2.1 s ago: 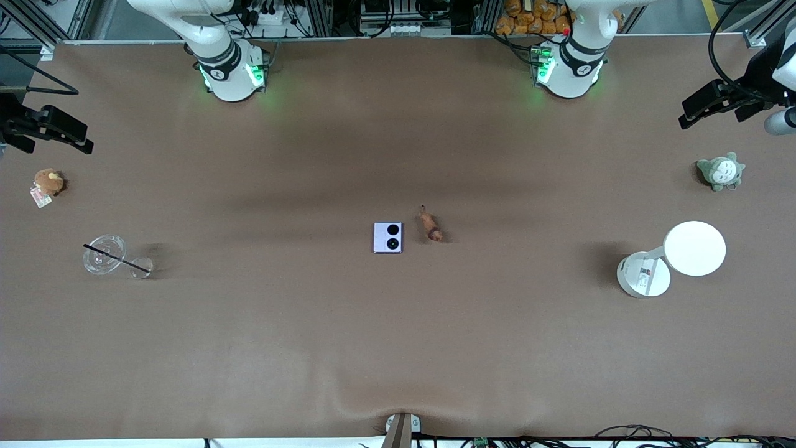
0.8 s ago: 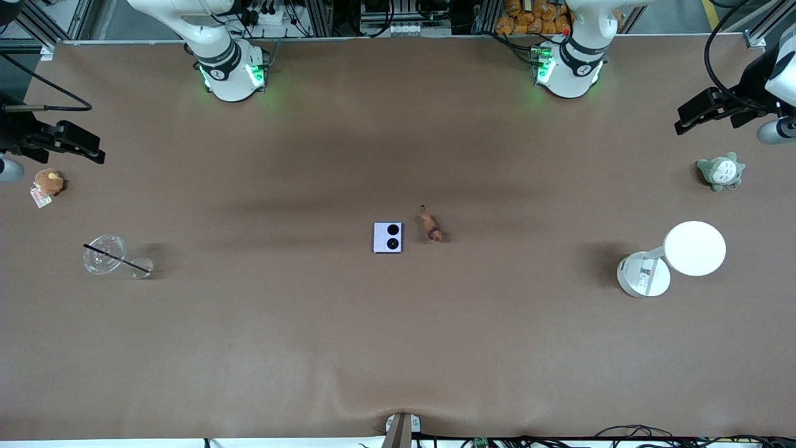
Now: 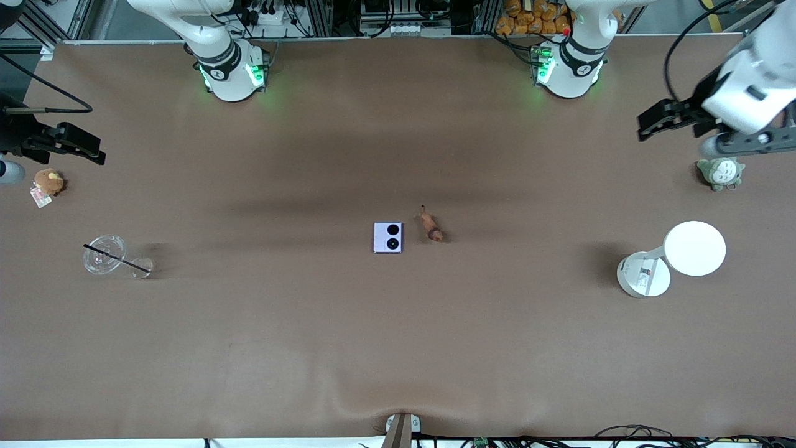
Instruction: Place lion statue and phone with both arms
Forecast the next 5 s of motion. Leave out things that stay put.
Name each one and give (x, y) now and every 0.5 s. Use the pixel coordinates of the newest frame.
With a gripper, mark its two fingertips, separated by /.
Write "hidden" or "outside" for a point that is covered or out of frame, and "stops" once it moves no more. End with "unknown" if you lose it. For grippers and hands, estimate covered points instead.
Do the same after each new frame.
brown lion statue: (430, 225) (430, 225) (430, 225) (430, 225) hidden hidden hidden hidden hidden (570, 239) hidden
robot's left gripper: (643, 139)/(693, 134) (583, 162)/(630, 157) (507, 185)/(550, 176) (444, 219)/(480, 205) (426, 237)/(456, 220) (419, 236)/(445, 220) (425, 235)/(437, 228) (434, 243)/(445, 237) (492, 250)/(506, 244) (542, 250)/(557, 248) (584, 254)/(600, 253)
robot's right gripper: (51, 159)/(102, 160) (64, 163)/(114, 162) (88, 174)/(134, 173) (102, 174)/(146, 177) (115, 174)/(159, 179) (148, 179)/(191, 185) (204, 219)/(242, 225) (219, 242)/(254, 249) (284, 232)/(320, 232) (334, 228)/(368, 225) (361, 237)/(393, 236)

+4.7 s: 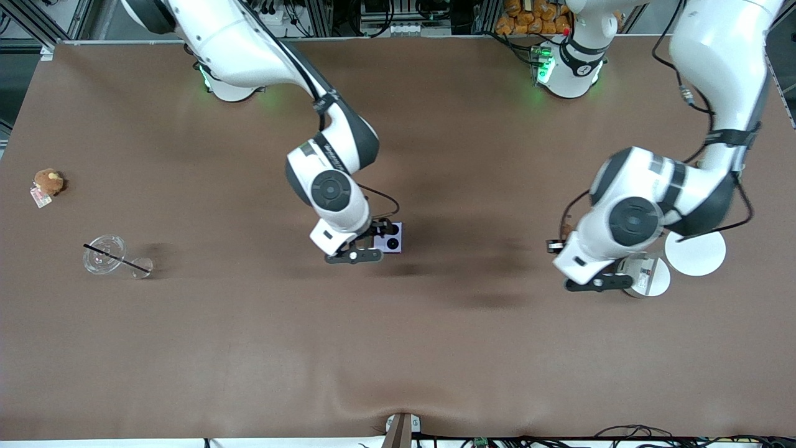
brown lion statue: (570, 239) hidden hidden hidden hidden hidden hidden hidden (608, 275) stops
lavender folded phone: (388, 236) (388, 236) (388, 236) (388, 236) (388, 236) (388, 236) (388, 236) (375, 246) (276, 257) (189, 277) (171, 290)
robot's left gripper: (563, 252)/(579, 250) (587, 260)/(603, 260) (597, 274)/(612, 275) (599, 281)/(614, 283) (602, 282)/(616, 283) (602, 282)/(617, 283) (593, 282)/(625, 285) (584, 280)/(623, 285) (595, 258)/(639, 259) (633, 231)/(683, 226) (652, 208)/(708, 201)
robot's right gripper: (347, 236)/(381, 234) (364, 238)/(396, 236) (368, 241)/(400, 238) (368, 241)/(400, 241) (371, 241)/(402, 242) (371, 241)/(402, 244) (372, 238)/(402, 244) (371, 240)/(397, 247) (260, 258)/(292, 267) (167, 280)/(198, 284) (159, 295)/(187, 296)

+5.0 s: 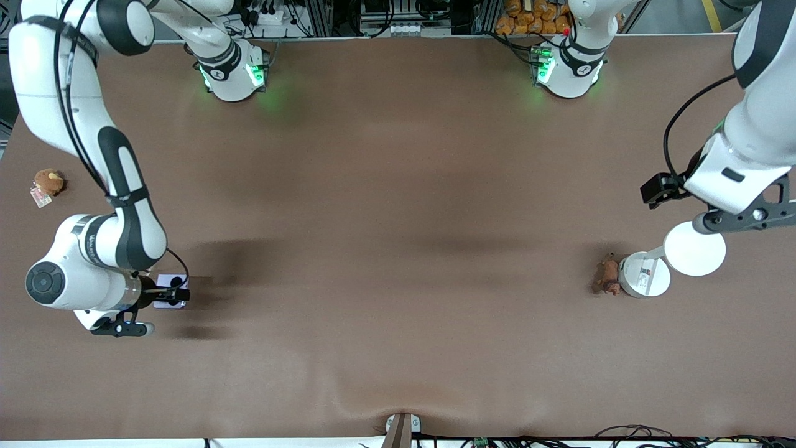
robot's left gripper: (653, 206)/(710, 199) (665, 193)/(723, 183) (682, 161)/(738, 149) (681, 133)/(733, 123) (676, 121)/(727, 111) (672, 122)/(723, 113) (672, 123)/(723, 114) (670, 123)/(721, 115) (673, 128)/(724, 120) stops
robot's right gripper: (157, 295)/(185, 296) (160, 292)/(187, 293) (160, 286)/(186, 287) (158, 285)/(188, 287) (148, 292)/(180, 293) (82, 279)/(124, 278) (35, 178)/(87, 176) (21, 161)/(73, 163) (25, 159)/(76, 161) stops

